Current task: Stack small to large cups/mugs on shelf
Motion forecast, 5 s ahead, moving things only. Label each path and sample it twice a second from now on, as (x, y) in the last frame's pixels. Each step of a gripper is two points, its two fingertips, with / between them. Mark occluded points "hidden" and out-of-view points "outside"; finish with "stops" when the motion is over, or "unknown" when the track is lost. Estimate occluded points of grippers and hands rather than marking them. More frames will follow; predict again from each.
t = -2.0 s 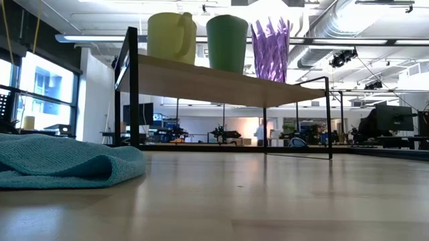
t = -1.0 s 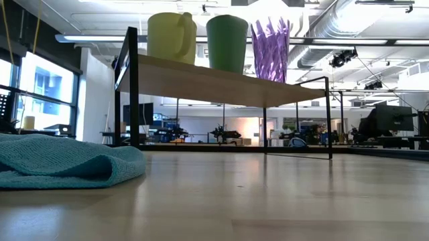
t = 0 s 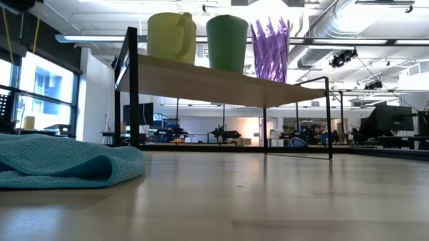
left gripper: outside outside (124, 3)/(112, 49) (119, 7)/(101, 51) (113, 10)/(93, 53) (107, 14)/(85, 56) (108, 18)/(84, 57) (109, 18)/(84, 58) (108, 16)/(84, 58) (107, 16)/(83, 56) (106, 15)/(81, 54)
right gripper: outside outside (367, 11)/(365, 0) (375, 21)/(373, 0) (365, 32)/(362, 0) (356, 42)/(351, 0) (353, 52)/(345, 7) (354, 53)/(345, 6) (355, 55)/(345, 7) (355, 60)/(342, 15) (356, 64)/(339, 23)

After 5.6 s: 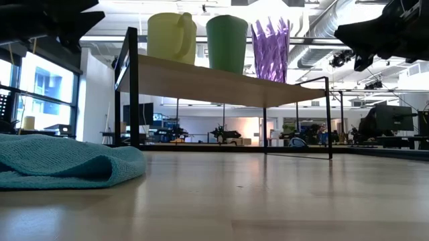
left gripper: (104, 14)/(79, 52) (94, 5)/(80, 40) (92, 8)/(81, 39) (102, 30)/(84, 54) (112, 51)/(87, 69) (115, 64)/(88, 78) (116, 74)/(89, 85) (116, 80)/(90, 90) (112, 65)/(89, 83) (109, 56)/(89, 79) (108, 56)/(89, 81)
right gripper: (356, 70)/(334, 33) (356, 70)/(335, 32) (355, 71)/(335, 34) (355, 74)/(335, 39) (355, 77)/(335, 43) (355, 81)/(334, 50) (355, 85)/(334, 58) (355, 88)/(333, 65) (355, 88)/(334, 67) stops

